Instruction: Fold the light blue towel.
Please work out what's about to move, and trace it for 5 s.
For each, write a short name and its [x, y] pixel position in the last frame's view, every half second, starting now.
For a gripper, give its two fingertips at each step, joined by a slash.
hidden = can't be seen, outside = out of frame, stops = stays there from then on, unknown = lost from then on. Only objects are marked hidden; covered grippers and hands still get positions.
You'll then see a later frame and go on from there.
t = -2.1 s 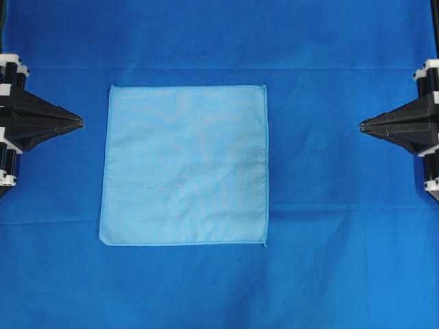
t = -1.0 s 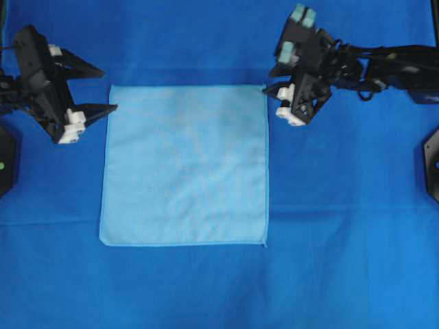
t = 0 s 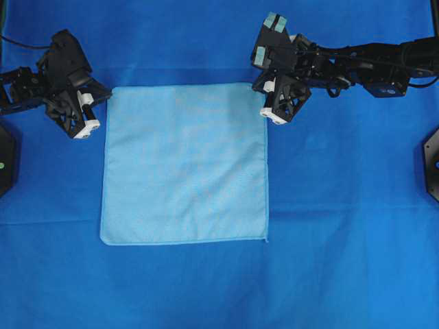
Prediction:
light blue towel: [186, 164] [186, 160] [186, 167] [186, 183] [186, 196] [186, 198] [187, 199] [188, 200] [189, 201] [189, 199] [191, 191]
robot's left gripper: [112, 90]/[114, 95] [112, 82]/[114, 86] [112, 101]/[113, 105] [107, 166]/[107, 171] [104, 227]/[103, 232] [108, 229]/[107, 234] [112, 210]/[104, 251] [120, 166]/[119, 202] [114, 152]/[117, 185] [112, 166]/[113, 172] [116, 164]/[117, 170]
robot's right gripper: [255, 89]/[259, 79] [251, 77]/[256, 66] [252, 88]/[256, 76] [257, 159]/[259, 146] [262, 209]/[263, 196] [260, 215]/[261, 201] [257, 235]/[259, 193] [249, 186]/[256, 147] [248, 170]/[257, 135] [251, 158]/[254, 147] [253, 155]/[256, 144]

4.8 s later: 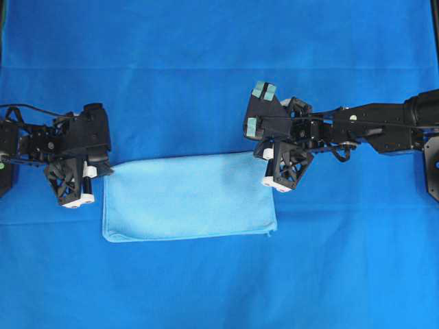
light blue towel: [189, 197] [194, 182] [194, 162] [200, 156] [221, 149] [243, 142] [269, 142] [296, 144] [282, 146] [257, 149] [256, 150]
robot's left gripper: [112, 166]/[113, 172] [118, 158]/[118, 164] [110, 153]/[110, 160] [124, 176]/[123, 183] [196, 212]/[194, 219] [255, 225]/[253, 233] [274, 225]/[272, 232] [318, 229]/[316, 237] [261, 224]/[260, 231] [229, 224]/[228, 230] [234, 214]/[228, 241]
robot's right gripper: [251, 158]/[254, 147] [256, 154]/[259, 141] [266, 148]/[269, 134] [263, 113]/[267, 100] [256, 56]/[261, 43] [239, 38]/[244, 26] [258, 41]/[264, 28] [302, 48]/[308, 36] [257, 57]/[262, 45] [233, 64]/[237, 53] [228, 69]/[233, 57]

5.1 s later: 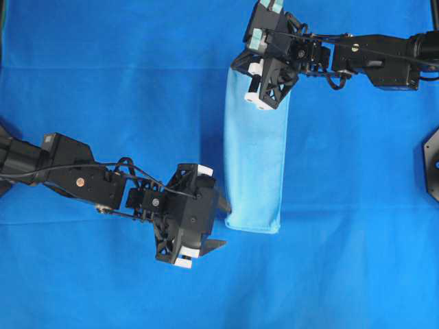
light blue towel: [256, 150] [251, 147] [249, 148] [247, 149] [245, 149] [245, 149] [245, 149] [245, 149] [243, 146] [243, 150] [242, 156]
robot's left gripper: [236, 208]/[227, 249] [236, 200]/[226, 248] [201, 154]/[193, 204] [157, 127]/[153, 176] [156, 125]/[153, 174] [201, 75]/[209, 118] [214, 50]/[229, 85] [213, 58]/[224, 85] [214, 74]/[216, 80] [216, 60]/[218, 66] [213, 61]/[215, 68]
robot's right gripper: [228, 71]/[234, 54] [230, 85]/[241, 46] [284, 125]/[292, 80] [325, 145]/[330, 102] [324, 145]/[329, 102] [298, 94]/[314, 57] [275, 83]/[291, 50] [269, 86]/[283, 57] [272, 78]/[276, 67] [276, 64]/[281, 53] [274, 65]/[279, 54]

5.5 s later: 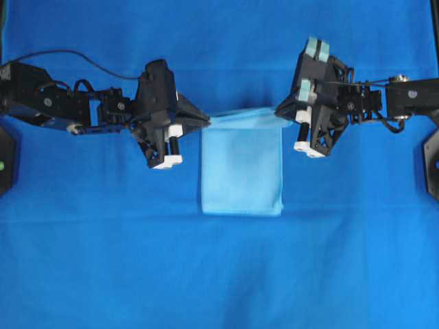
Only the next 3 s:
light blue towel: [242, 162] [243, 173] stops
robot's left gripper: [211, 121]/[211, 128] [209, 186]/[208, 193] [210, 189]/[209, 199] [216, 179]/[212, 209] [194, 165]/[189, 199] [128, 147]/[122, 184] [79, 130]/[74, 166]
robot's right gripper: [277, 118]/[281, 105] [280, 172]/[282, 158] [271, 185]/[274, 171] [259, 206]/[264, 167] [270, 201]/[274, 157] [329, 177]/[330, 128] [368, 156]/[372, 113]

